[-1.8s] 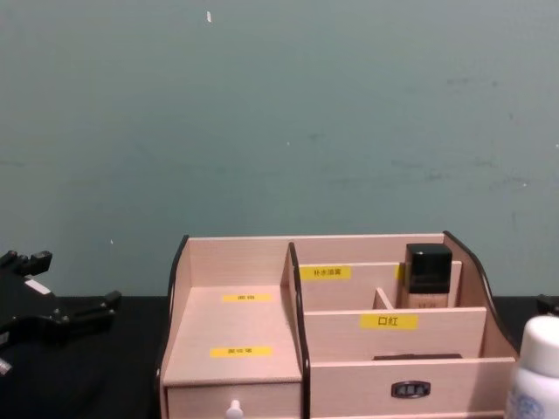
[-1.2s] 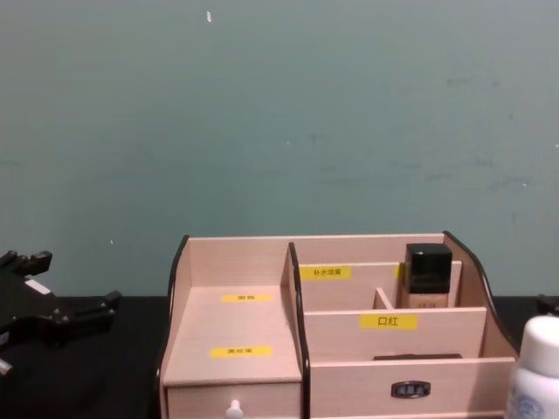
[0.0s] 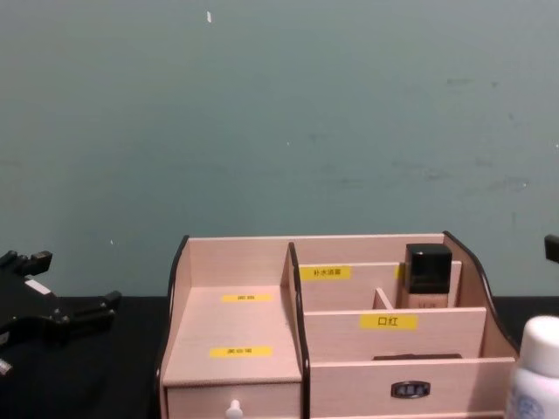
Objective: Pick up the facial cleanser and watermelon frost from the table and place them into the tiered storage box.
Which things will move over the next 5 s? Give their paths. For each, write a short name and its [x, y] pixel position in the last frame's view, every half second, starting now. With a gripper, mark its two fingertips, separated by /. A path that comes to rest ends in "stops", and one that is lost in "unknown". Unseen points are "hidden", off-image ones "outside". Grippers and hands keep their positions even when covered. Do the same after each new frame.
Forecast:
white spray bottle: [535, 386] [535, 386] [535, 386] [535, 386] [535, 386] [535, 386] [535, 386] [535, 386] [534, 384] [530, 368] [487, 285]
robot's right gripper: [555, 246]/outside outside outside outside [540, 410]/outside [519, 412]/outside [517, 414]/outside [527, 400]/outside [529, 399]/outside [527, 376]/outside [483, 245]/[517, 215]

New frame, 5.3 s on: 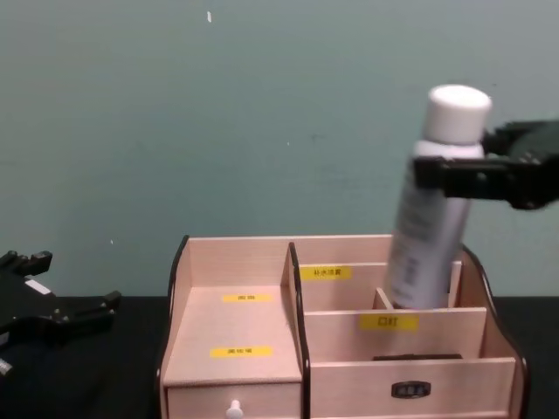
white spray bottle: [438, 199] [374, 187] [370, 205] [363, 216] [354, 227] [355, 249] [355, 268] [352, 278] stops
robot's right gripper: [422, 170]/[458, 145] [360, 163]/[396, 141] [357, 180]/[392, 160] [348, 190]/[381, 171] [340, 203]/[373, 183] [341, 226]/[374, 207] [340, 246]/[371, 227] [333, 249]/[378, 221] [347, 216]/[403, 181] [404, 275]/[467, 227] outside/[518, 402]

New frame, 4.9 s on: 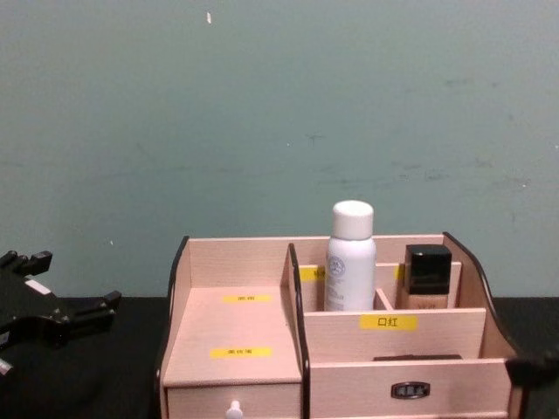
clear jar with blue lid: hidden hidden hidden hidden hidden hidden hidden hidden [418, 407] [358, 353] [303, 311]
robot's right gripper: outside/[515, 376] outside outside outside outside outside outside outside outside/[462, 405] [358, 334]/[407, 293] [265, 297]/[318, 260]

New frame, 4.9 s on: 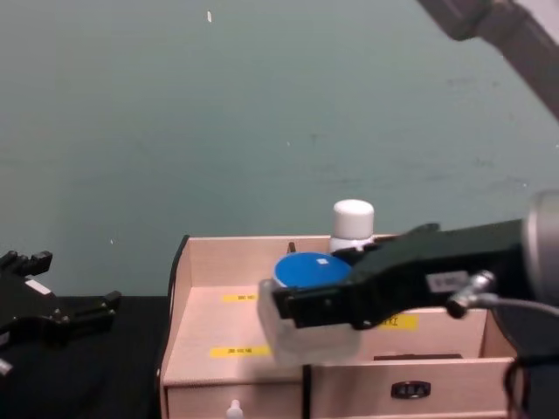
clear jar with blue lid: [310, 311] [273, 310] [246, 311] [249, 306] [250, 309] [250, 313] stops
robot's right gripper: [282, 300]/[334, 263] [231, 300]/[283, 264] [220, 303]/[271, 268] [224, 300]/[273, 266] [225, 301]/[274, 268] [216, 306]/[283, 260] [241, 224]/[313, 180] [419, 148]/[499, 110] [539, 201]/outside [544, 267]/outside [545, 262]/outside

